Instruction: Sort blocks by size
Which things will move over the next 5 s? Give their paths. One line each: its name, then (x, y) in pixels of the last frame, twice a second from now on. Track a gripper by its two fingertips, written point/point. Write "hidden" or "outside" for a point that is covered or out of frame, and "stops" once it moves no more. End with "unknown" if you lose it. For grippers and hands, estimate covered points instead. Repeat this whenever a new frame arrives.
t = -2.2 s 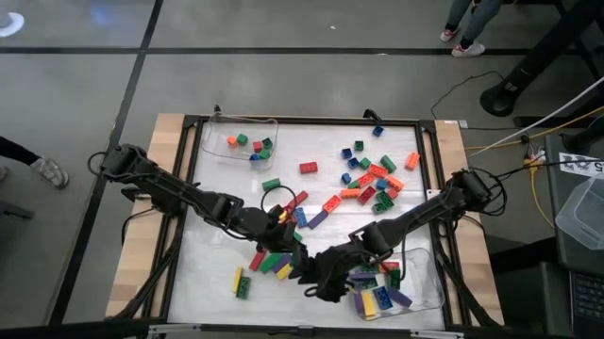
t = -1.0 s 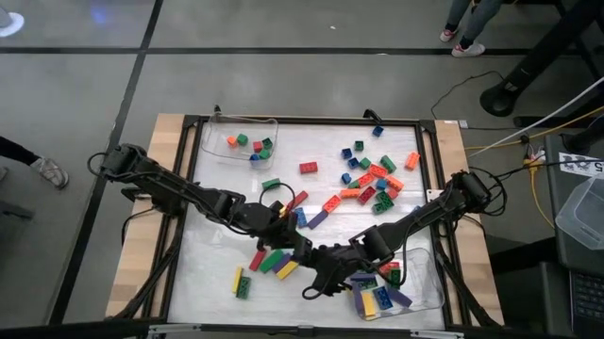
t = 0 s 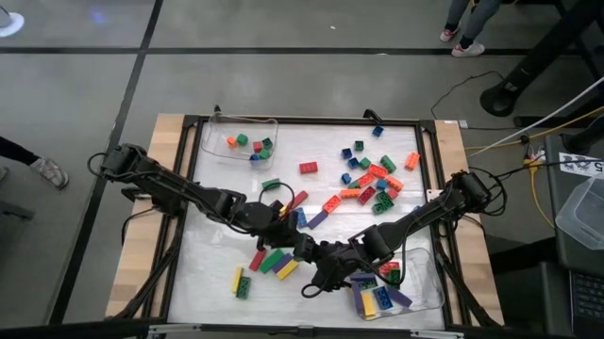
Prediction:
green studded brick: hidden hidden (328, 270) (352, 277) hidden hidden hidden hidden (372, 268) (369, 267) hidden
long yellow block: (238, 280) (238, 280) (238, 280) (238, 280) (238, 280) (238, 280) (238, 280) (237, 280) (247, 271) (300, 251) (304, 255)
robot's left gripper: (300, 244)/(306, 241) (302, 234)/(309, 233) (304, 225)/(310, 227) (289, 243)/(290, 253) (244, 269)/(251, 276) (227, 266)/(238, 270) (234, 269)/(244, 274) (238, 270)/(242, 272) (254, 263)/(256, 265) (306, 242)/(307, 245) (310, 251)/(310, 255)
robot's right gripper: (299, 254)/(295, 252) (302, 256)/(298, 253) (329, 270)/(325, 266) (379, 294)/(375, 288) (383, 295)/(377, 280) (379, 300)/(372, 283) (379, 301)/(372, 283) (378, 301)/(372, 284) (362, 301)/(355, 284) (330, 282)/(331, 264) (306, 274)/(308, 255)

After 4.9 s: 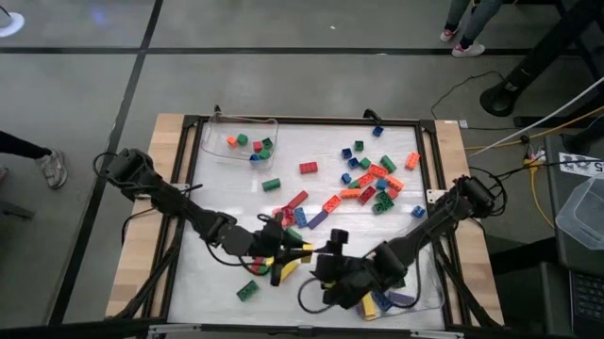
long yellow block: (307, 253) (295, 264) (290, 270) hidden hidden hidden hidden hidden hidden hidden hidden
robot's left gripper: (311, 248)/(312, 252) (304, 263)/(304, 267) (300, 267)/(300, 273) (300, 275)/(298, 287) (298, 273)/(295, 287) (285, 285)/(283, 297) (250, 296)/(252, 305) (241, 287)/(246, 295) stops
robot's right gripper: (311, 270)/(313, 252) (293, 284)/(293, 264) (291, 277)/(291, 272) (307, 284)/(307, 279) (368, 292)/(368, 287) (382, 304)/(380, 294) (379, 302)/(377, 290) stops

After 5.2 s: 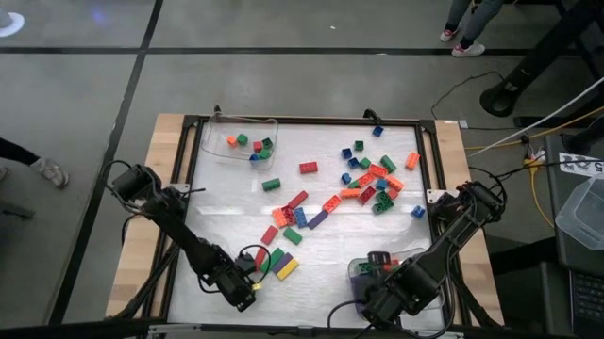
green studded brick: hidden hidden (297, 299) (304, 294) (305, 295) (305, 298) (309, 300) (317, 304) hidden hidden hidden
robot's left gripper: (243, 285)/(247, 293) (258, 292)/(260, 295) (296, 298)/(297, 301) (304, 292)/(304, 295) (305, 294)/(305, 297) (304, 296)/(304, 299) (305, 295)/(304, 300) (307, 286)/(306, 294) (306, 274)/(306, 282) stops
robot's right gripper: (372, 299)/(370, 287) (358, 289)/(356, 277) (338, 315)/(331, 305) (324, 300)/(317, 290) (315, 296)/(309, 286) (311, 296)/(303, 288) (310, 300)/(305, 295) (327, 302)/(322, 297) (356, 290)/(352, 284) (358, 289)/(354, 284) (379, 286)/(376, 279)

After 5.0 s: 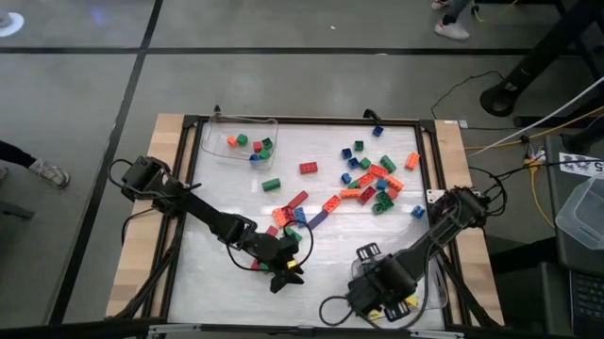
long red block: (270, 235) hidden hidden hidden (270, 235) (271, 237) hidden hidden (310, 266) (310, 270) (311, 277)
robot's left gripper: (304, 273)/(304, 281) (280, 248)/(282, 257) (268, 233)/(273, 241) (268, 232)/(272, 240) (270, 231)/(275, 240) (269, 232)/(274, 240) (270, 235)/(274, 241) (294, 257)/(295, 263) (306, 263)/(307, 270) (312, 270)/(310, 277) (312, 275)/(310, 283)
robot's right gripper: (379, 286)/(376, 279) (385, 286)/(382, 270) (383, 289)/(379, 272) (381, 291)/(377, 274) (380, 291)/(376, 274) (379, 292)/(375, 275) (379, 292)/(375, 275) (373, 284)/(368, 268) (366, 274)/(361, 258) (325, 277)/(318, 264) (316, 277)/(312, 269)

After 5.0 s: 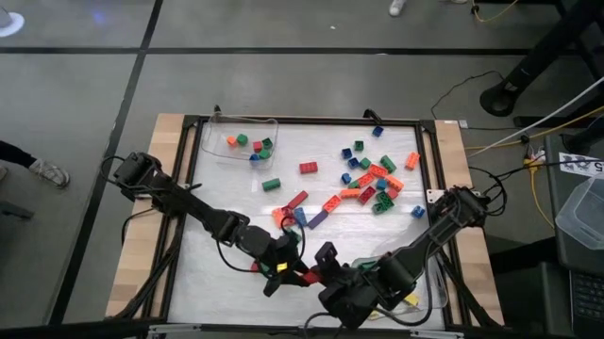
long red block: (311, 277) (320, 276) (351, 269) hidden hidden (397, 301) stops
robot's left gripper: (312, 275)/(310, 283) (315, 266)/(312, 278) (327, 213)/(327, 228) (329, 173)/(331, 185) (339, 164)/(341, 176) (329, 163)/(331, 175) (291, 163)/(293, 175) (272, 175)/(274, 186) (272, 181)/(273, 193) stops
robot's right gripper: (316, 277)/(312, 269) (321, 279)/(319, 276) (366, 269)/(364, 265) (384, 293)/(384, 286) (381, 294)/(382, 287) (354, 235)/(355, 229) (366, 176)/(369, 171) (353, 162)/(356, 160) (347, 173)/(357, 167) (342, 179)/(351, 173) (341, 181)/(345, 178)

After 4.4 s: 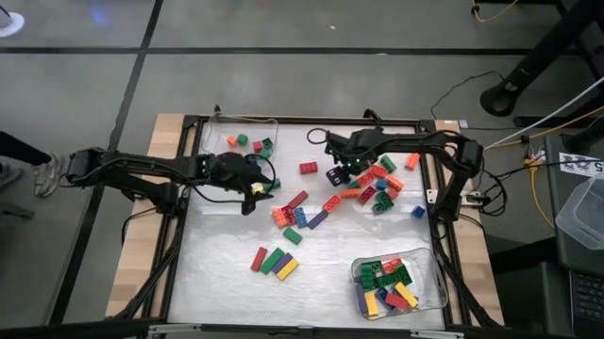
small blue brick: (346, 178) hidden hidden (285, 137) (271, 134) (267, 144) stops
red studded brick: (309, 168) (309, 168) (309, 168) (309, 168) (309, 168) (309, 168) (309, 168) (309, 168) (309, 169) (312, 181) (316, 197)
robot's left gripper: (273, 184)/(273, 196) (273, 184)/(273, 197) (266, 182)/(266, 194) (258, 177)/(258, 190) (258, 177)/(258, 190) (258, 177)/(258, 190) (255, 180)/(255, 192) (255, 180)/(255, 192) (255, 180)/(255, 192) (256, 180)/(256, 192) (260, 180)/(262, 192)
robot's right gripper: (343, 179)/(352, 173) (342, 183)/(349, 178) (317, 173)/(321, 171) (282, 137)/(285, 135) (268, 132)/(271, 130) (262, 131)/(269, 127) (287, 158)/(290, 150) (305, 172)/(306, 161) (309, 177)/(310, 166) (313, 184)/(314, 177) (325, 229)/(324, 220)

